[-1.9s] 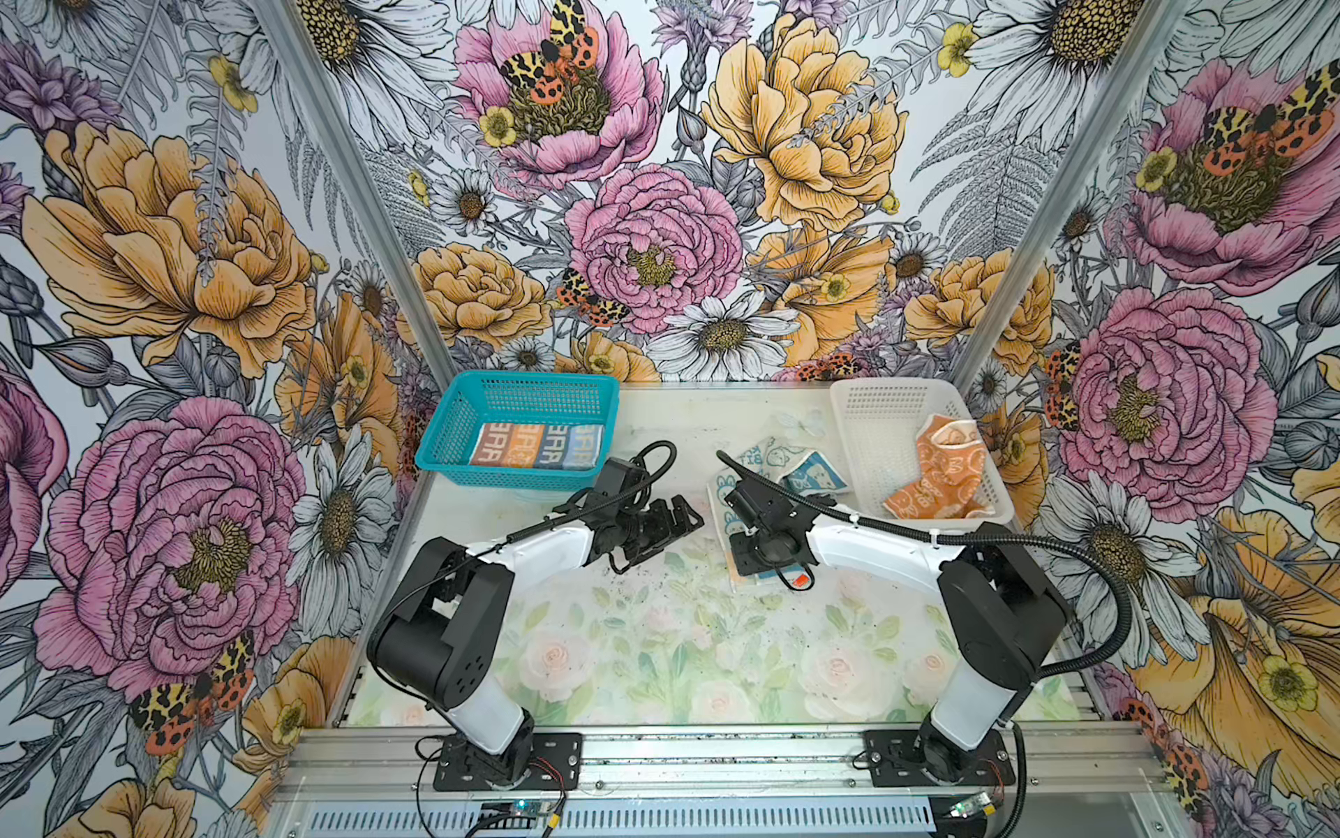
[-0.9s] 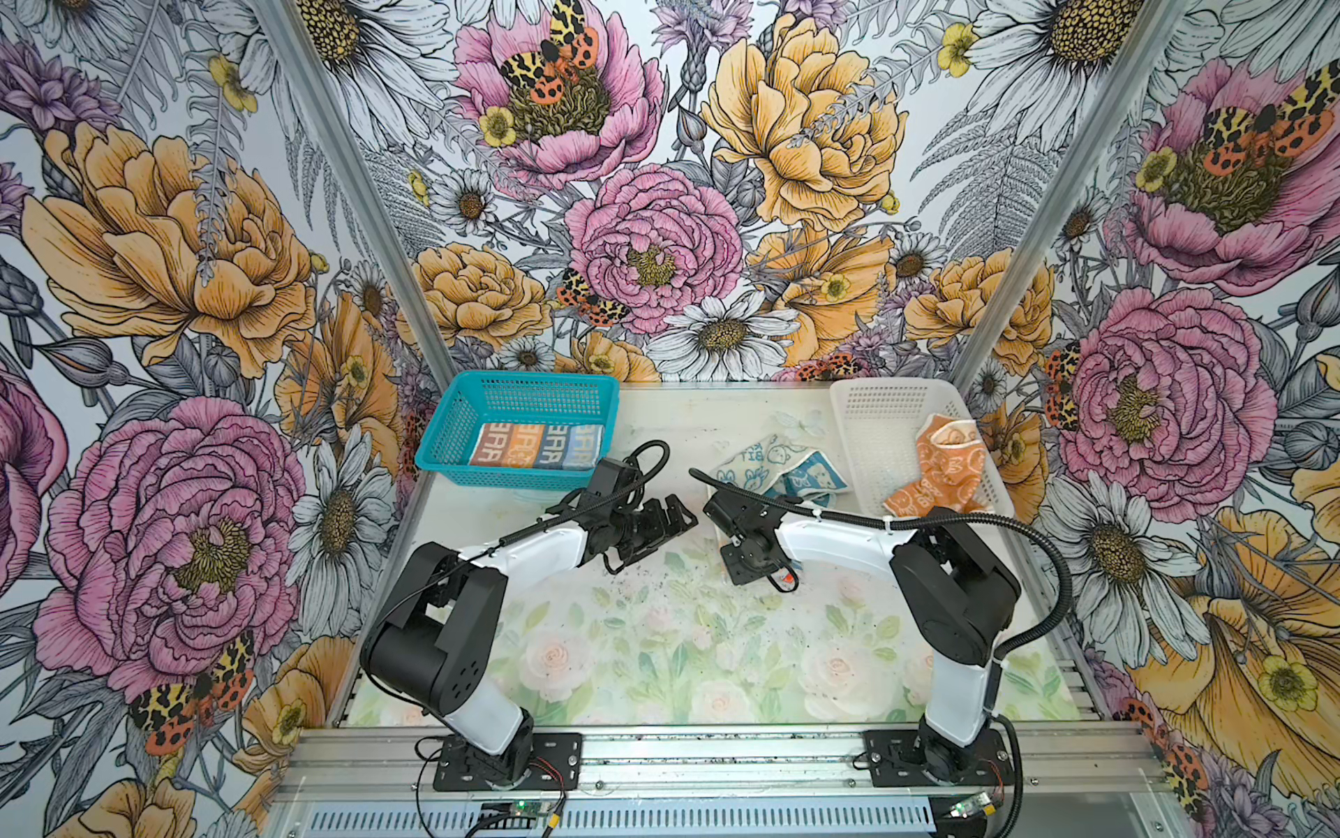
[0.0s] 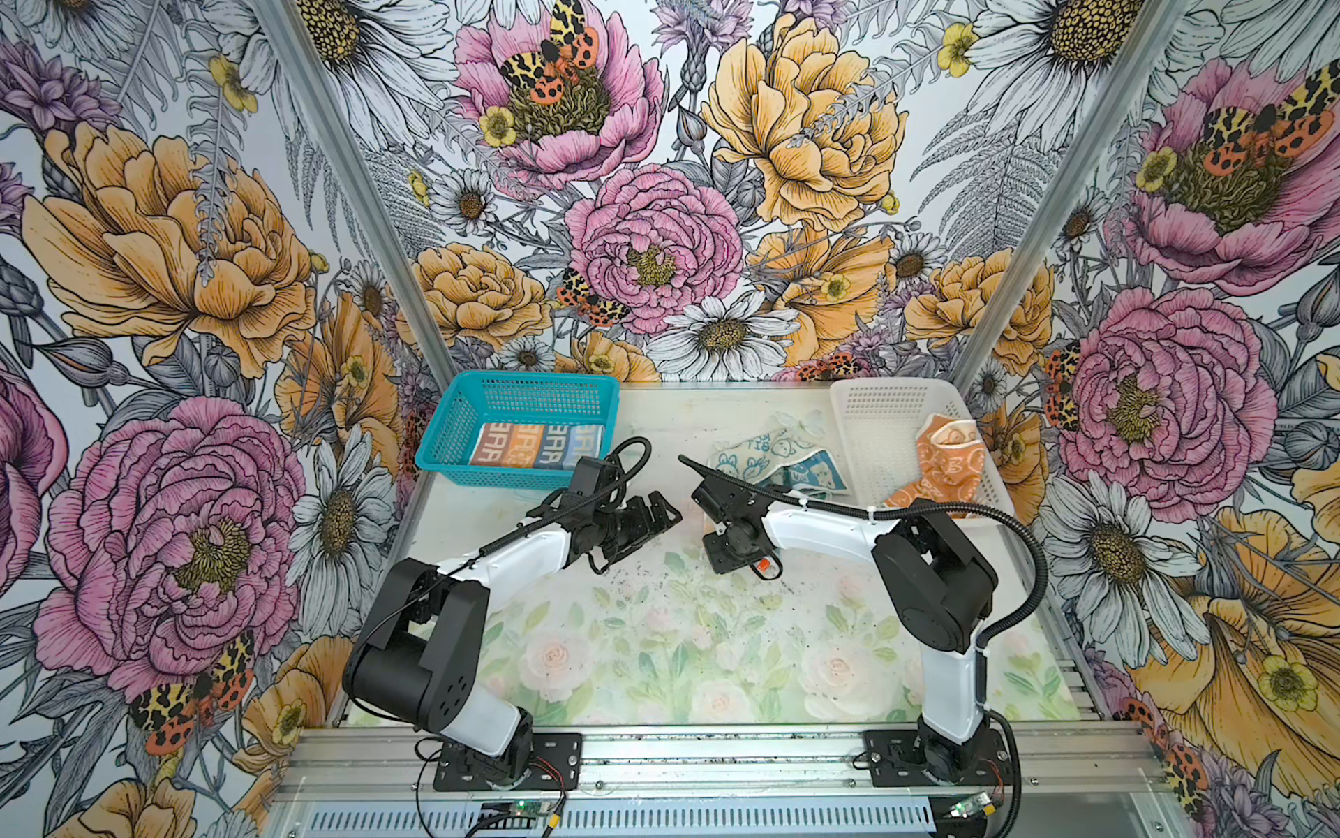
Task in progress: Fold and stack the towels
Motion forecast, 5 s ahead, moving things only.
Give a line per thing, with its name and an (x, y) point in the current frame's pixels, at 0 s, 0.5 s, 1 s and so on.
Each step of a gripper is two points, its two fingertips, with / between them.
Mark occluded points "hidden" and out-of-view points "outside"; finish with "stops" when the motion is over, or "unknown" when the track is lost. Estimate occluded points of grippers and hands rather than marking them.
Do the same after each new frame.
blue and cream rabbit towel: (768, 499) (768, 499) (767, 495) (764, 494) (760, 497) (760, 497) (758, 497) (741, 488) (731, 463) (701, 437) (694, 457)
left gripper: (683, 517)/(653, 536) (684, 519)/(654, 537) (699, 531)/(671, 546) (714, 546)/(689, 556) (718, 555)/(700, 561) (719, 554)/(709, 558) (714, 551)/(705, 555) (684, 517)/(679, 521) (639, 436)/(636, 440) (616, 360)/(614, 366) (610, 341)/(608, 348)
right gripper: (714, 568)/(722, 574) (715, 568)/(721, 572) (723, 555)/(730, 559) (742, 544)/(747, 548) (759, 544)/(763, 548) (762, 546)/(766, 550) (762, 542)/(766, 546) (765, 513)/(768, 519) (765, 440)/(768, 446) (771, 381)/(773, 387) (790, 370)/(792, 376)

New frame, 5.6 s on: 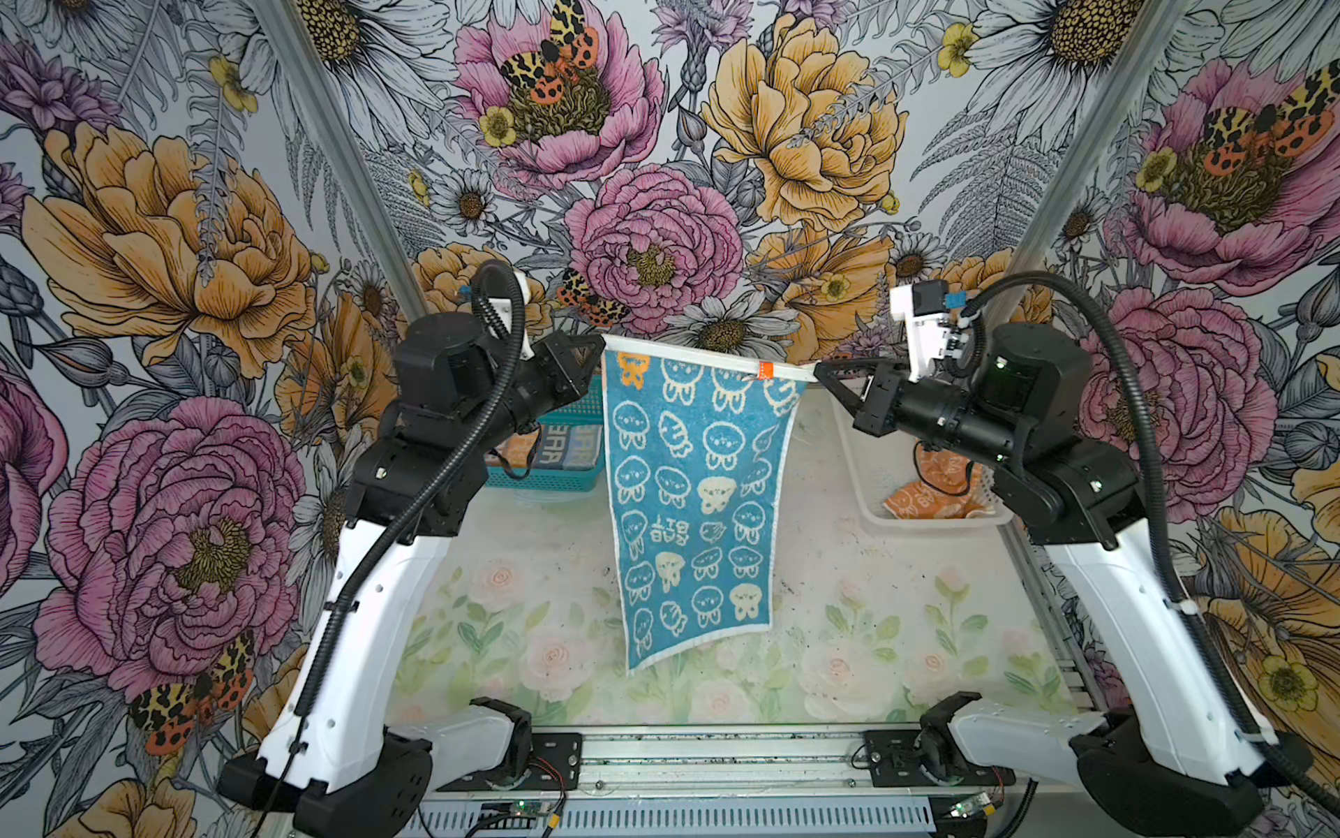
blue and cream rabbit towel: (695, 492) (705, 522) (706, 534) (706, 544) (706, 526) stops
left gripper: (605, 335)/(603, 341) (633, 401)/(631, 407) (640, 484)/(636, 489) (646, 543)/(642, 547) (653, 530)/(649, 534) (649, 530)/(645, 534) (646, 543)/(641, 548) (642, 558)/(638, 562) (641, 546)/(636, 551) (646, 566)/(642, 570) (665, 525)/(651, 537)
right gripper: (814, 369)/(817, 375) (778, 403)/(781, 409) (769, 489)/(773, 495) (762, 552)/(766, 558) (756, 532)/(760, 536) (763, 520)/(768, 525) (767, 529)/(771, 534) (763, 555)/(767, 560) (761, 541)/(765, 547) (760, 551)/(765, 558) (747, 530)/(762, 541)

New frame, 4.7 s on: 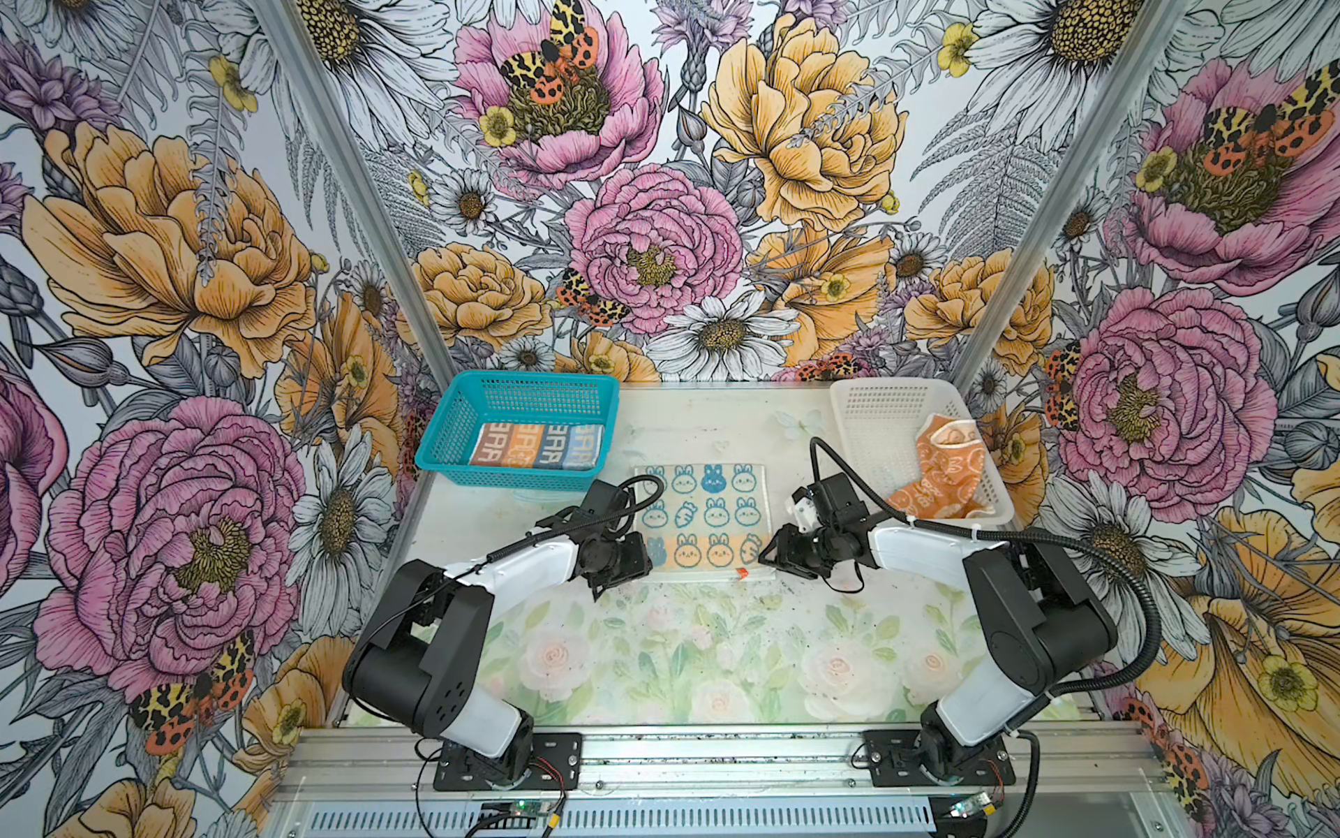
blue and cream rabbit towel: (703, 522) (703, 522) (703, 522) (703, 522) (703, 522) (703, 522) (703, 522) (710, 525) (737, 532) stops
left gripper: (651, 568)/(647, 572) (676, 488)/(655, 507) (695, 459)/(674, 473) (687, 461)/(668, 473) (701, 461)/(684, 466) (705, 483)/(688, 487) (711, 510)/(694, 514) (727, 530)/(710, 535) (735, 515)/(716, 520) (685, 486)/(666, 490) (683, 486)/(666, 490)
right gripper: (758, 557)/(764, 564) (737, 507)/(760, 522) (722, 444)/(750, 459) (714, 448)/(741, 461) (735, 441)/(759, 454) (748, 462)/(762, 469) (751, 466)/(760, 472) (758, 468)/(765, 473) (781, 473)/(787, 478) stops

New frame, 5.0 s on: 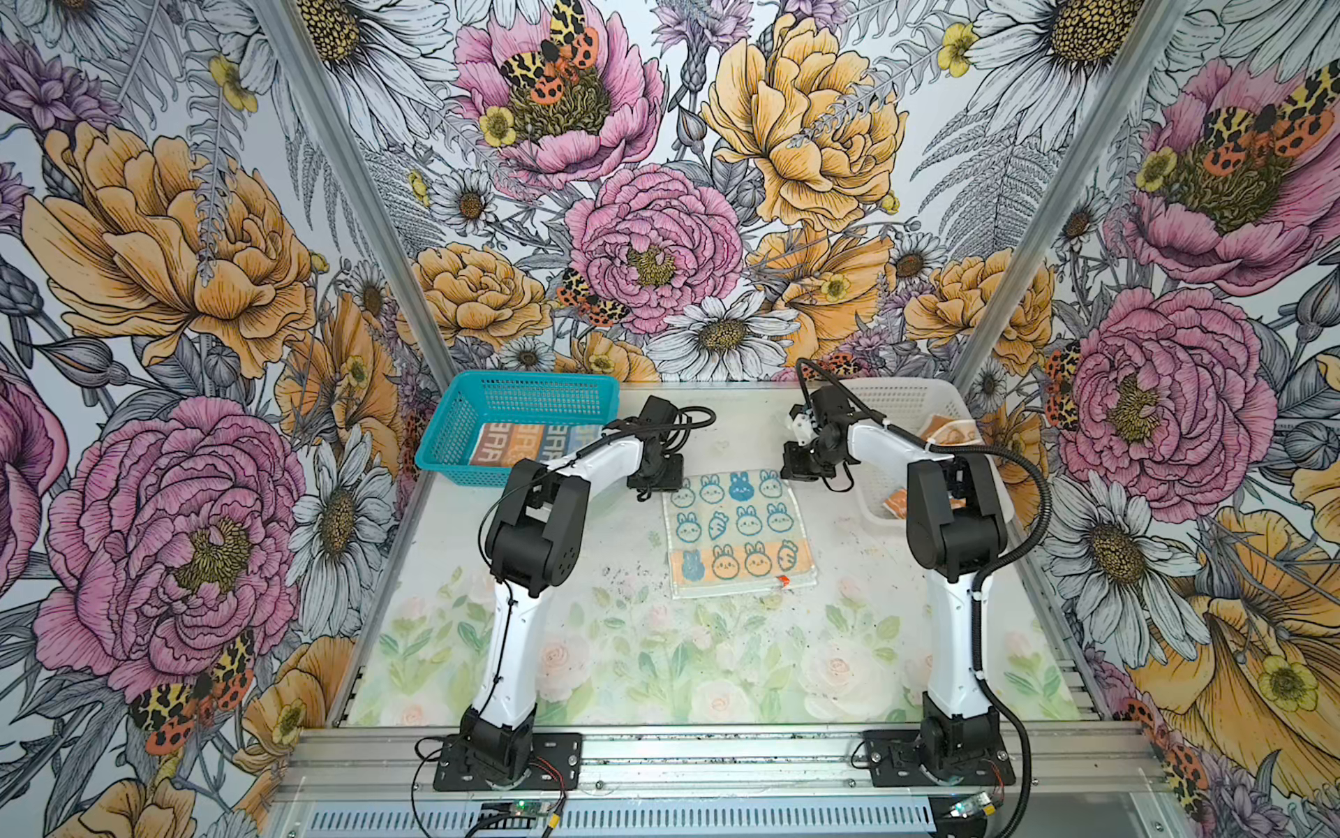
left gripper: (683, 486)/(666, 490) (677, 485)/(669, 489) (677, 478)/(670, 482) (676, 466)/(670, 471) (674, 469)/(670, 473) (673, 519)/(667, 523) (668, 525)/(664, 529) (669, 522)/(663, 527) (666, 536)/(662, 540) (667, 543)/(662, 547) (665, 547)/(661, 551)
right gripper: (781, 473)/(787, 478) (781, 476)/(787, 480) (780, 471)/(786, 476) (782, 466)/(788, 470) (791, 475)/(795, 479) (793, 525)/(798, 530) (782, 531)/(787, 537) (782, 523)/(786, 528) (786, 533)/(790, 537) (789, 543)/(794, 547) (788, 551)/(792, 556)

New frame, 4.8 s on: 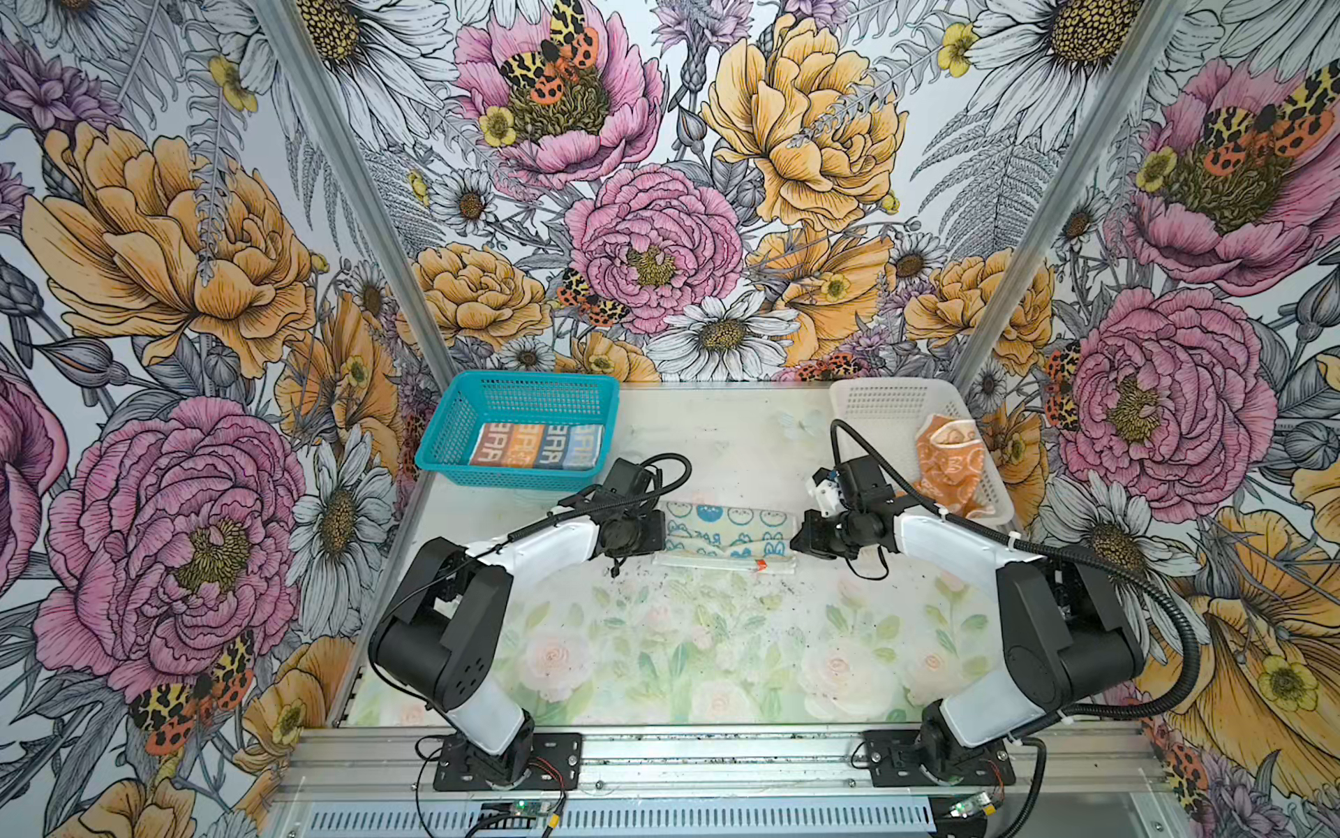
left gripper: (666, 545)/(662, 549) (664, 551)/(660, 555) (688, 527)/(670, 539) (703, 515)/(677, 533) (701, 518)/(675, 535) (710, 494)/(685, 511) (706, 500)/(681, 513) (697, 524)/(669, 533) (690, 536)/(665, 542) stops
right gripper: (789, 545)/(794, 549) (785, 561)/(789, 566) (756, 540)/(774, 551) (735, 529)/(763, 545) (738, 529)/(765, 544) (741, 503)/(766, 517) (752, 499)/(777, 516) (758, 529)/(783, 543) (759, 546)/(784, 558) stops

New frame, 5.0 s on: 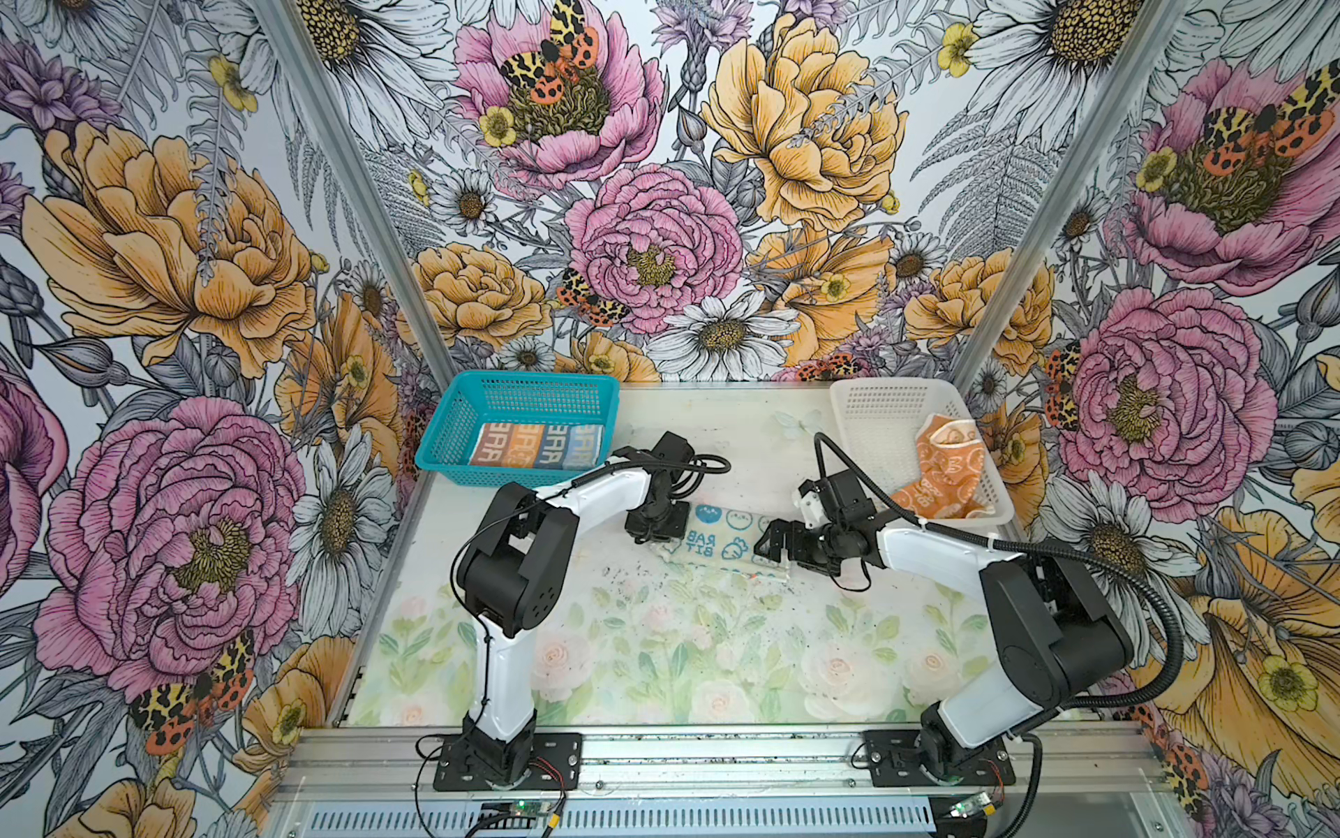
blue and cream rabbit towel: (722, 538) (686, 487) (637, 437) (592, 432) (572, 439) (559, 443) (550, 442) (539, 438) (535, 440) stops
left gripper: (680, 536)/(668, 541) (653, 481)/(644, 483) (614, 433)/(605, 433) (563, 434)/(554, 434) (545, 446)/(537, 446) (533, 449)/(524, 449) (522, 446)/(513, 446) (520, 438)/(509, 437) (564, 426)/(551, 423) (608, 414)/(592, 409) (669, 404)/(650, 403)
right gripper: (754, 549)/(779, 561) (744, 522)/(770, 536) (732, 491)/(758, 508) (715, 477)/(741, 494) (696, 470)/(725, 487) (688, 469)/(717, 485) (686, 472)/(715, 487) (698, 472)/(728, 487) (768, 466)/(797, 481) (838, 460)/(866, 476) (899, 459)/(926, 475)

